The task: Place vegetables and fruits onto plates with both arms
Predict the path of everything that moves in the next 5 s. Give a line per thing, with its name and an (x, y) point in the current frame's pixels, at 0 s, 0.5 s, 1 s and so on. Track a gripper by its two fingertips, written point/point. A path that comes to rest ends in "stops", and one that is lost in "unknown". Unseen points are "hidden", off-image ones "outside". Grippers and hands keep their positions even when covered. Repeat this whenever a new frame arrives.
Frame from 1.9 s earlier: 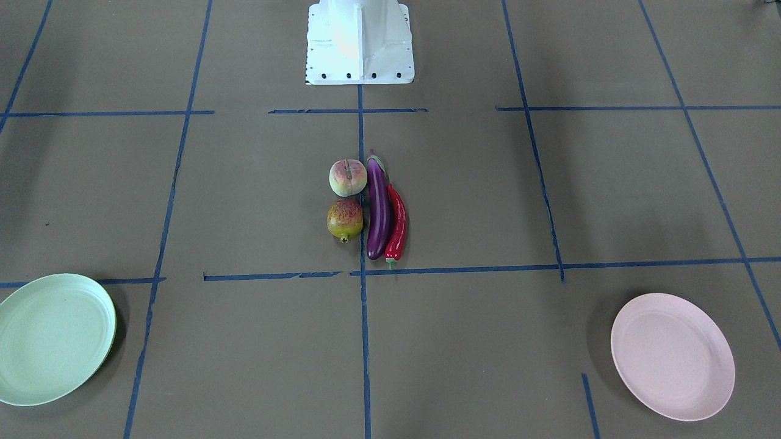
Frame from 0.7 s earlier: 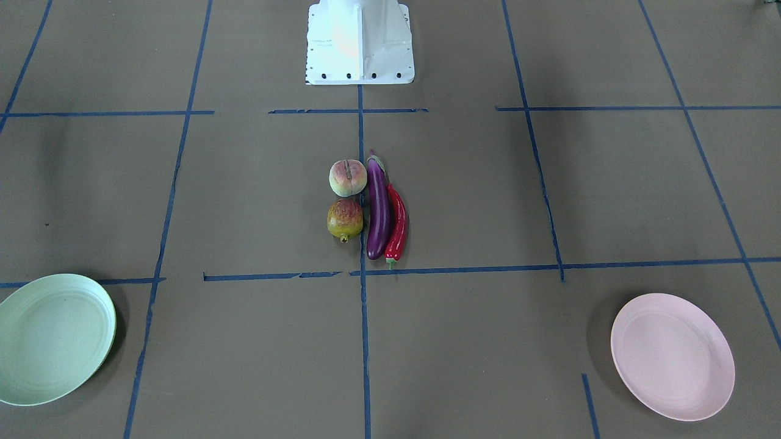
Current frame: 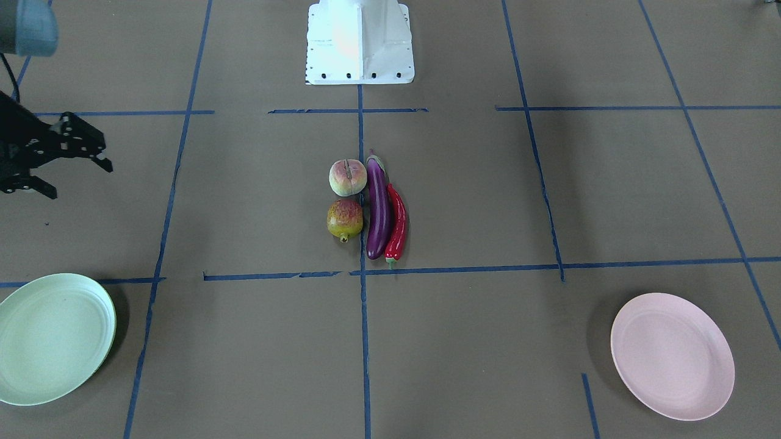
pale pink peach: (348, 178) (348, 178) (348, 178) (348, 178) (336, 181) (324, 184) (311, 188) (190, 256) (71, 310) (36, 312) (26, 302)
robot's left gripper: outside outside outside outside outside outside outside outside/(771, 162) outside/(762, 166) outside/(761, 166) outside/(743, 172)
robot's right gripper: (201, 164)/(152, 183) (328, 148)/(282, 157) (377, 174)/(334, 177) (378, 181)/(337, 184) (372, 179)/(332, 182) (370, 173)/(335, 177) (339, 183)/(297, 188) (193, 267)/(143, 282) (90, 317)/(44, 330) (65, 304)/(22, 316) (43, 303)/outside

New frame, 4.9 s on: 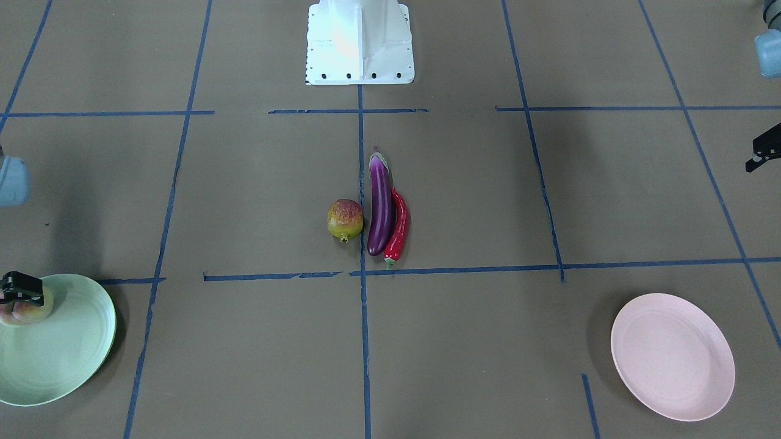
purple eggplant: (381, 204) (381, 204) (381, 204) (381, 204) (381, 204) (405, 215) (476, 249) (547, 283) (609, 312) (665, 337) (721, 362)
robot's left gripper: outside/(750, 169) (702, 217)/(655, 202) (543, 216)/(498, 213) (441, 180)/(399, 184) (401, 175)/(362, 181) (391, 180)/(370, 184) (401, 177)/(388, 179) (530, 240)/(517, 245) (663, 316)/(648, 321) (702, 333)/(685, 337) (761, 320)/(713, 324)
robot's right gripper: (49, 302)/outside outside outside outside outside outside outside outside outside outside outside

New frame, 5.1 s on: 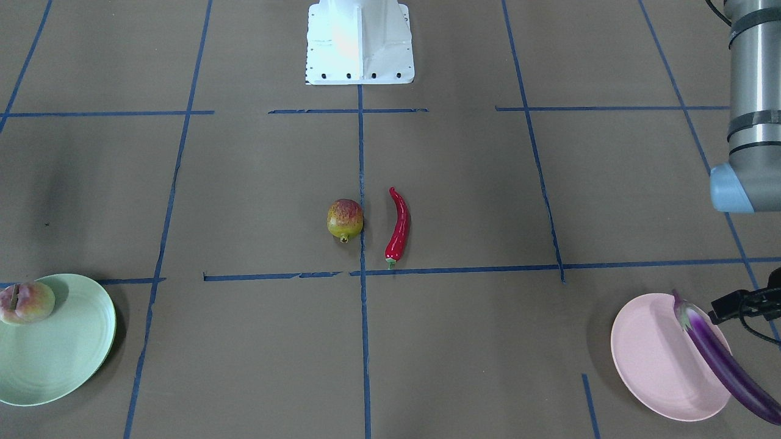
red-green pomegranate: (345, 220) (345, 220) (345, 220) (345, 220) (345, 220) (345, 220) (339, 222) (306, 237) (135, 315) (84, 343) (56, 359)
purple eggplant: (729, 366) (720, 366) (711, 367) stops
robot's left gripper: (763, 315)/(714, 319) (758, 276)/(709, 275) (753, 267)/(705, 266) (747, 266)/(699, 265) (744, 264)/(697, 263) (744, 263)/(696, 263) (744, 263)/(696, 262) (735, 262)/(688, 261) (722, 261)/(675, 260) (718, 261)/(672, 259) (707, 260)/(661, 257)
robot's right gripper: outside (142, 233)/(95, 244) (275, 211)/(228, 218) (358, 189)/(313, 191) (375, 206)/(332, 206) (369, 217)/(326, 220) (362, 219)/(328, 222) (330, 245)/(292, 248) (164, 308)/(116, 321) (89, 349)/(42, 367) (86, 346)/(28, 369)

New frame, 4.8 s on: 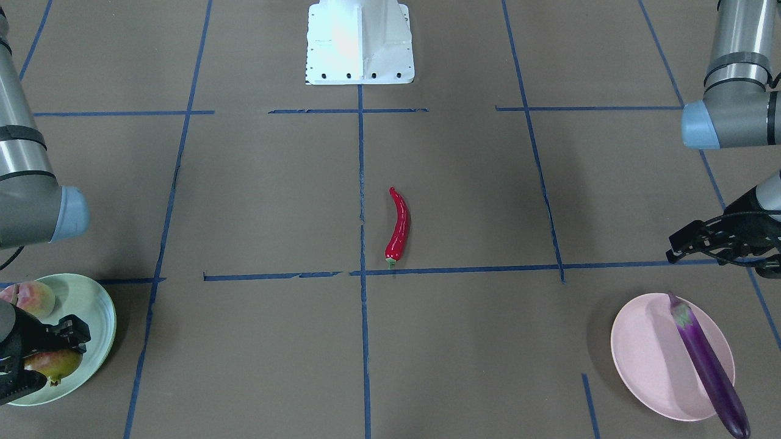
red chili pepper: (399, 227) (399, 227) (399, 227) (399, 227) (399, 227) (426, 241) (503, 281) (566, 307) (623, 327) (666, 343) (666, 343)
robot's left gripper: (717, 261)/(671, 259) (662, 258)/(616, 254) (543, 244)/(500, 242) (445, 228)/(403, 231) (419, 224)/(385, 228) (413, 228)/(401, 230) (483, 263)/(472, 266) (638, 324)/(627, 329) (686, 338)/(665, 343) (739, 324)/(685, 322) outside
robot's right gripper: (88, 347)/(40, 366) (59, 343)/outside outside outside outside outside outside outside outside outside outside

